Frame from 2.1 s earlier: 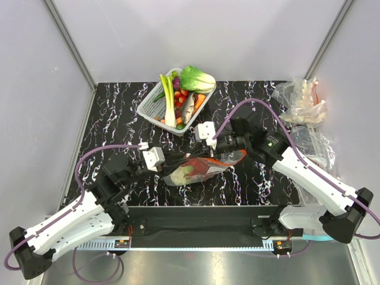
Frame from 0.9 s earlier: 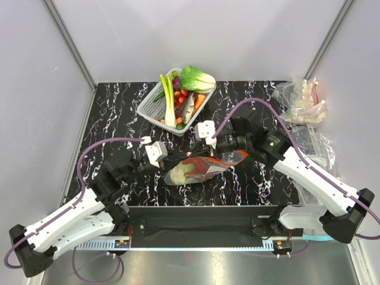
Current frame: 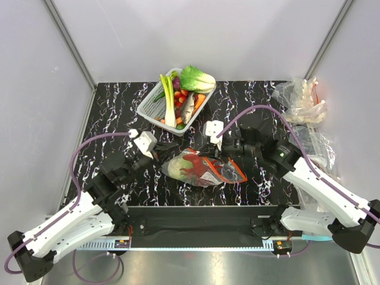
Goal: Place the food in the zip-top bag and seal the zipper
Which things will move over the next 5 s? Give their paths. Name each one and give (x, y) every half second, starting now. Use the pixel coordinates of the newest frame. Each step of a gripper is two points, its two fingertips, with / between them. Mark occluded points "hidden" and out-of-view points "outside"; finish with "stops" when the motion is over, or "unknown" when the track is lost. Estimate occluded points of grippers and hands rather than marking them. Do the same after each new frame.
robot's left gripper: (178, 144)/(178, 144) (182, 138)/(189, 149) (193, 146)/(198, 156) (198, 145)/(200, 150) (194, 151)/(196, 155) (191, 149)/(195, 160) (195, 150)/(195, 150) (194, 150)/(194, 150) (192, 152)/(192, 152) stops
robot's right gripper: (199, 152)/(199, 152) (200, 152)/(200, 152) (195, 149)/(195, 149) (195, 144)/(195, 144) (195, 148)/(195, 148) (198, 146)/(198, 146) (198, 148)/(198, 148) (204, 148)/(209, 139) (207, 143)/(207, 143) (198, 149)/(198, 149) (198, 148)/(198, 148)

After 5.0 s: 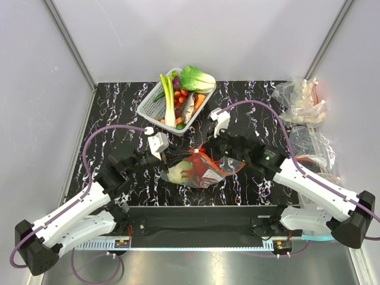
robot's left gripper: (192, 152)/(192, 152) (192, 152)/(192, 152) (192, 150)/(192, 150) (192, 148)/(192, 148) (192, 149)/(192, 149) (193, 152)/(193, 152) (193, 153)/(193, 153) (193, 149)/(194, 154) (198, 152)/(198, 152) (193, 146)/(193, 146) (189, 142)/(189, 142)
robot's right gripper: (200, 147)/(200, 147) (217, 135)/(217, 135) (199, 143)/(199, 143) (201, 147)/(204, 144) (202, 168)/(205, 153) (198, 163)/(201, 146) (196, 153)/(197, 146) (197, 150)/(197, 150) (199, 152)/(199, 152) (201, 150)/(201, 150) (197, 149)/(197, 149)

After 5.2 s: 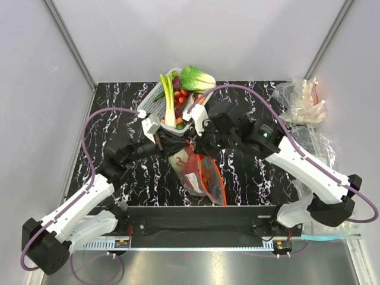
robot's left gripper: (189, 141)/(189, 142) (175, 132)/(183, 146) (185, 146)/(196, 161) (180, 140)/(197, 152) (184, 138)/(201, 151) (181, 138)/(199, 151) (160, 124)/(178, 133) (173, 125)/(181, 136) (184, 130)/(185, 144) (190, 138)/(190, 138) (188, 140)/(188, 140)
robot's right gripper: (196, 150)/(196, 150) (192, 151)/(192, 151) (191, 143)/(191, 143) (191, 142)/(191, 142) (191, 142)/(191, 142) (190, 141)/(190, 141) (192, 139)/(192, 139) (190, 144)/(190, 144) (190, 146)/(190, 146) (191, 146)/(191, 146) (191, 149)/(195, 144)

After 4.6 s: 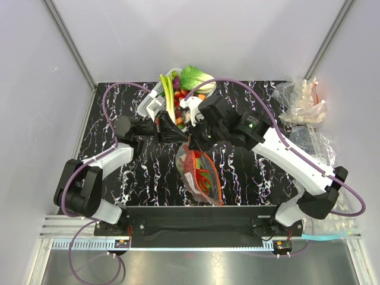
clear zip-top bag with orange zipper: (198, 173) (199, 174) (199, 174) (194, 172) (184, 170) (183, 169) (183, 167) (183, 167) (183, 169) (184, 170) (187, 174)
robot's left gripper: (189, 139)/(189, 139) (188, 142)/(188, 142) (188, 141)/(188, 141) (188, 140)/(188, 140) (184, 133)/(184, 137) (170, 116)/(182, 131) (172, 109)/(185, 124) (175, 117)/(186, 129) (175, 119)/(176, 132) (188, 135)/(184, 142) (188, 141)/(188, 141)
robot's right gripper: (191, 146)/(191, 146) (192, 151)/(199, 144) (201, 156)/(206, 151) (196, 149)/(197, 149) (195, 148)/(195, 148) (194, 147)/(194, 147) (194, 147)/(194, 147) (195, 147)/(195, 147) (195, 149)/(195, 149) (196, 150)/(196, 150) (199, 152)/(199, 152)

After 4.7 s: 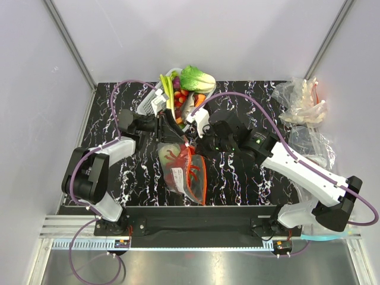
clear zip-top bag with orange zipper: (184, 171) (190, 177) (191, 175) (191, 173) (186, 170) (184, 172) (181, 174) (182, 179) (181, 179) (182, 175) (183, 172)
robot's left gripper: (187, 137)/(185, 141) (189, 143)/(189, 143) (189, 148)/(189, 148) (181, 140)/(181, 140) (165, 144)/(165, 144) (161, 149)/(161, 149) (159, 150)/(159, 150) stops
robot's right gripper: (196, 150)/(196, 150) (201, 151)/(201, 151) (194, 146)/(194, 146) (199, 156)/(209, 141) (196, 150)/(198, 148) (179, 157)/(183, 154) (168, 165)/(172, 161) (166, 168)/(166, 168) (167, 172)/(170, 168) (166, 163)/(171, 158) (166, 158)/(168, 156)

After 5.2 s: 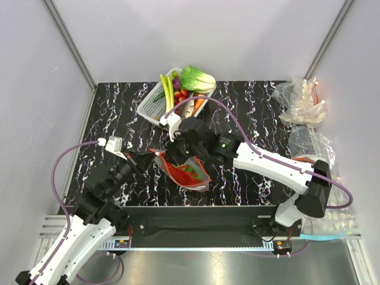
clear zip-top bag with orange zipper: (183, 170) (184, 172) (185, 174) (186, 177) (188, 178) (188, 178) (189, 179) (191, 178) (193, 175) (189, 172) (185, 171)
robot's left gripper: (156, 152)/(156, 152) (155, 155)/(155, 155) (155, 159)/(155, 159) (155, 159)/(155, 159) (156, 160)/(156, 160) (157, 159)/(157, 159) (158, 159)/(158, 159) (158, 158)/(158, 158) (160, 154)/(160, 154) (161, 152)/(161, 152) (161, 151)/(161, 151)
robot's right gripper: (165, 158)/(166, 156) (164, 159)/(165, 157) (164, 163)/(165, 162) (163, 164)/(165, 162) (163, 165)/(165, 164) (163, 165)/(164, 164) (163, 165)/(164, 164) (165, 164)/(166, 163) (175, 165)/(179, 160) (186, 164)/(191, 158) (180, 160)/(181, 158)

